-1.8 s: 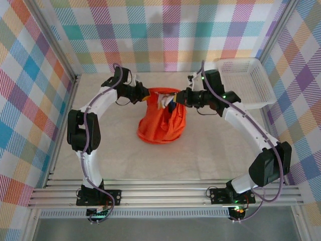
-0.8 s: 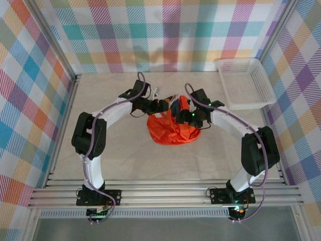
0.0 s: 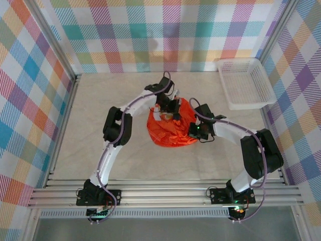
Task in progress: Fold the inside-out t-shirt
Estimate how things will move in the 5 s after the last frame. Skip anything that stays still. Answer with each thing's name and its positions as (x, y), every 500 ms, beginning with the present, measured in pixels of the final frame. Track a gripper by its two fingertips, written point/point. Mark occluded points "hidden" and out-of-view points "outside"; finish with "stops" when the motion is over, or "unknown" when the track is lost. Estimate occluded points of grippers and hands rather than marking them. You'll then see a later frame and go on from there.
orange t-shirt: (173, 124) (173, 117) (177, 123) (176, 123) (175, 124) (174, 124) (180, 123) (187, 123) (187, 114) (176, 102) (176, 112)
robot's left gripper: (177, 111)/(177, 111) (165, 87)/(165, 87) (163, 114)/(163, 114) (158, 111)/(158, 111) (158, 109)/(158, 109) (158, 106)/(158, 106) (147, 96)/(153, 91) (155, 118)/(159, 115) (166, 119)/(166, 119) (104, 75)/(104, 75) (119, 98)/(119, 98)
robot's right gripper: (190, 135)/(190, 135) (202, 135)/(203, 135) (187, 116)/(194, 118) (169, 122)/(176, 124) (166, 130)/(174, 131) (168, 131)/(168, 131) (220, 99)/(220, 99) (220, 106)/(221, 106) (215, 106)/(215, 106) (238, 88)/(238, 88) (229, 98)/(229, 98)

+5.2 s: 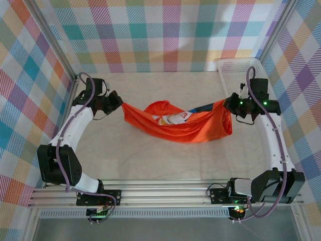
orange t-shirt: (182, 122) (160, 78) (162, 110) (165, 128) (166, 130) (166, 130) (167, 131) (168, 132) (170, 130) stops
robot's left gripper: (122, 102)/(122, 102) (98, 45)/(98, 45) (103, 95)/(103, 95) (112, 107)/(112, 107) (144, 111)/(154, 110) (172, 117)/(182, 117) (185, 128)/(194, 129) (186, 127)/(186, 127) (181, 105)/(181, 105) (185, 113)/(185, 113) (185, 113)/(185, 113)
robot's right gripper: (225, 104)/(226, 104) (235, 74)/(235, 74) (218, 117)/(218, 117) (213, 121)/(214, 121) (201, 124)/(210, 129) (202, 133)/(202, 133) (206, 150)/(206, 150) (207, 149)/(207, 149) (210, 145)/(210, 146) (195, 128)/(204, 131) (189, 125)/(192, 126)

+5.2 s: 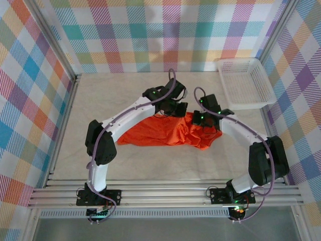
robot's left gripper: (183, 113)/(183, 113) (174, 112)/(175, 112) (185, 133)/(194, 137) (188, 127)/(198, 131) (189, 127)/(189, 127) (183, 117)/(183, 117) (185, 130)/(185, 130) (185, 125)/(186, 125) (184, 120)/(184, 120) (175, 113)/(175, 113) (180, 117)/(180, 117)
robot's right gripper: (194, 119)/(195, 119) (209, 116)/(209, 116) (207, 122)/(207, 122) (206, 121)/(206, 121) (209, 121)/(209, 121) (212, 114)/(212, 114) (202, 123)/(205, 124) (185, 128)/(185, 128) (172, 125)/(179, 131) (178, 119)/(179, 120) (194, 115)/(194, 115)

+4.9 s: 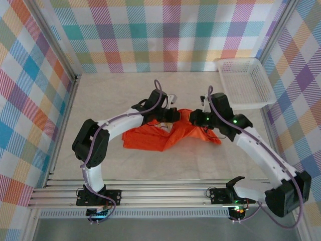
robot's left gripper: (179, 117)/(179, 117) (177, 120)/(177, 120) (177, 125)/(177, 125) (178, 126)/(178, 126) (177, 124)/(177, 124) (184, 116)/(184, 116) (182, 125)/(182, 125) (182, 125)/(182, 125) (181, 125)/(181, 125) (189, 115)/(189, 115) (182, 123)/(182, 123)
robot's right gripper: (190, 117)/(190, 117) (210, 121)/(210, 121) (202, 127)/(207, 129) (184, 126)/(190, 128) (190, 111)/(191, 111) (198, 109)/(198, 109) (195, 116)/(200, 118) (190, 126)/(196, 128) (192, 117)/(192, 117) (197, 109)/(197, 109) (198, 116)/(199, 116)

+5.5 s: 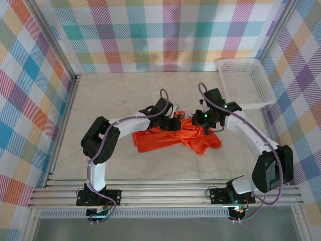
robot's left gripper: (180, 127)/(180, 127) (181, 126)/(181, 126) (182, 125)/(182, 125) (191, 112)/(191, 112) (180, 125)/(180, 125) (168, 127)/(174, 128) (180, 141)/(186, 143) (183, 132)/(191, 134) (187, 132)/(188, 132) (193, 112)/(193, 112) (183, 110)/(183, 110)
robot's right gripper: (194, 122)/(197, 123) (191, 129)/(196, 130) (193, 119)/(193, 119) (199, 110)/(199, 110) (196, 123)/(200, 125) (193, 135)/(199, 137) (200, 132)/(207, 135) (200, 133)/(207, 136) (199, 131)/(204, 134) (195, 126)/(195, 126) (197, 128)/(198, 129)

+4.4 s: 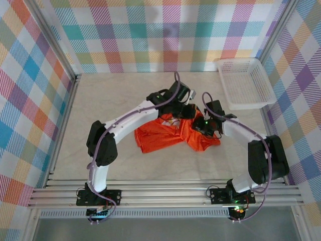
orange t-shirt: (177, 131) (175, 129) (175, 128) (175, 128) (175, 128) (176, 128) (175, 127) (174, 126) (174, 126) (175, 125) (177, 122)
robot's left gripper: (193, 115)/(193, 115) (181, 110)/(181, 110) (187, 111)/(187, 111) (185, 110)/(185, 110) (186, 105)/(186, 104) (184, 106)/(184, 105) (184, 105)/(184, 105) (173, 101)/(176, 99) (144, 123)/(150, 120) (139, 132)/(144, 129) (124, 119)/(124, 119)
robot's right gripper: (194, 128)/(197, 130) (197, 129)/(197, 129) (192, 123)/(196, 124) (186, 116)/(192, 119) (194, 111)/(194, 111) (198, 124)/(199, 124) (192, 117)/(198, 121) (203, 117)/(203, 117) (194, 111)/(200, 114) (190, 109)/(190, 109) (217, 87)/(217, 87)

